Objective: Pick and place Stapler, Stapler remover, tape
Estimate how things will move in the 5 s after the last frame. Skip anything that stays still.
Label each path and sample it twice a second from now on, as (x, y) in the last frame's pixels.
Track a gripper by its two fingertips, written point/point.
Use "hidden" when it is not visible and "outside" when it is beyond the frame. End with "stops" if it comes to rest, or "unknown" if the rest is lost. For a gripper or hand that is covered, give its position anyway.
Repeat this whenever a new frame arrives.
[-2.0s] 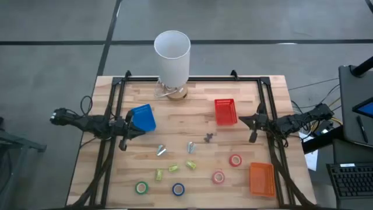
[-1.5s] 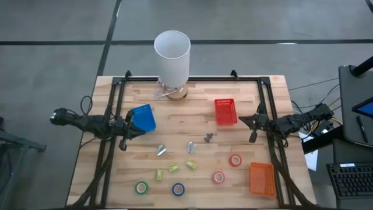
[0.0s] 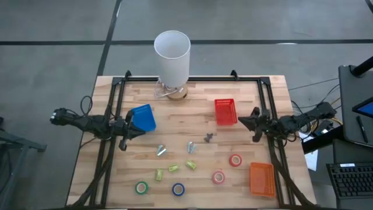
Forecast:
black staple remover: (209, 138) (209, 138) (209, 138) (209, 138) (209, 138) (209, 138) (208, 137) (207, 136) (212, 126) (219, 112) hidden
robot's right gripper: (237, 120)/(237, 120) (224, 130)/(224, 128) (210, 137)/(212, 131) (210, 140)/(211, 135) (211, 138)/(211, 135) (210, 139)/(211, 137) (210, 138)/(211, 137) (210, 137)/(210, 137) (215, 124)/(215, 124) (225, 110)/(225, 110) (229, 104)/(229, 104)

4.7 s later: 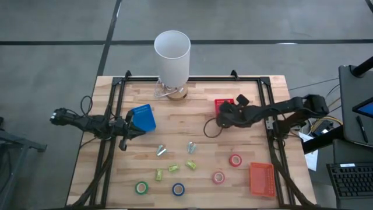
light blue staple remover: (191, 147) (191, 147) (191, 147) (191, 147) (191, 147) (191, 147) (191, 147) (191, 147) (192, 147) (192, 146) (196, 135)
robot's right gripper: (227, 106)/(227, 106) (229, 104)/(229, 104) (228, 105)/(228, 105) (228, 106)/(229, 104) (212, 107)/(214, 103) (198, 144)/(198, 141) (194, 150)/(193, 147) (195, 147)/(195, 144) (195, 146)/(195, 145) (194, 145)/(194, 145) (197, 140)/(197, 140)

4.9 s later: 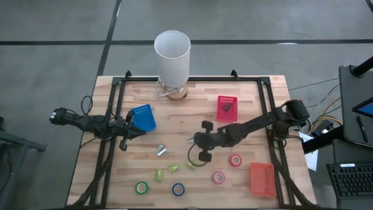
light blue staple remover: (191, 139) (211, 123) (223, 112) (225, 111) (223, 114) (222, 115) (221, 116) (221, 117) hidden (221, 117) (221, 117)
robot's right gripper: (195, 142)/(195, 142) (212, 126)/(212, 126) (227, 114)/(227, 114) (227, 114)/(227, 114) (225, 116)/(225, 116) (224, 116)/(224, 116) (223, 112)/(224, 113) (218, 109)/(219, 109) (209, 117)/(210, 115) (214, 137)/(215, 133) (234, 150)/(236, 147)

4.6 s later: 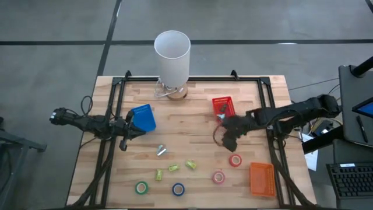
red tape roll: (235, 160) hidden hidden hidden hidden hidden hidden (245, 169) hidden hidden hidden
robot's right gripper: (222, 140)/(224, 137) (235, 153)/(237, 149) (235, 159)/(237, 155) (235, 157)/(237, 153) (234, 157)/(235, 154) (233, 156)/(234, 155) (237, 159)/(237, 157) (253, 169)/(253, 168) (265, 173)/(266, 172) (263, 170)/(264, 169) (263, 169)/(264, 168)

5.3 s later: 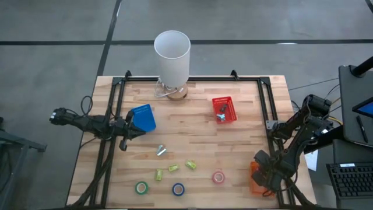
pink tape roll: (219, 177) (219, 177) (219, 177) (219, 177) (219, 177) (219, 177) (219, 177) (219, 177) (224, 174) (232, 170) (244, 169)
robot's right gripper: (263, 170)/(265, 168) (263, 171)/(266, 168) (250, 170)/(252, 168) (228, 170)/(229, 168) (219, 174)/(221, 169) (218, 176)/(220, 169) (220, 174)/(222, 167) (220, 174)/(221, 170) (221, 172)/(221, 171) (229, 164)/(230, 162) (246, 165)/(246, 164)

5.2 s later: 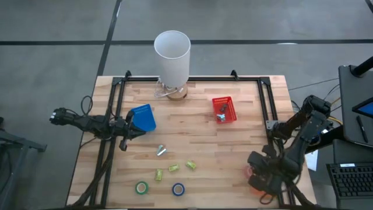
pink tape roll: (251, 172) (261, 172) stops
robot's left gripper: (146, 133)/(146, 134) (146, 133)/(146, 134) (146, 133)/(146, 134) (146, 133)/(146, 134) (146, 133)/(146, 134) (146, 133)/(146, 134) (146, 133)/(146, 134) (146, 133)/(146, 134) (146, 133)/(146, 134) (143, 125)/(143, 126) (150, 131)/(150, 131)
robot's right gripper: (252, 168)/(253, 166) (263, 168)/(264, 167) (264, 168)/(265, 167) (263, 168)/(264, 166) (263, 169)/(264, 167) (263, 169)/(265, 167) (263, 171)/(266, 168) (249, 167)/(250, 163) (228, 157)/(228, 153) (219, 142)/(219, 139) (218, 137)/(219, 136)

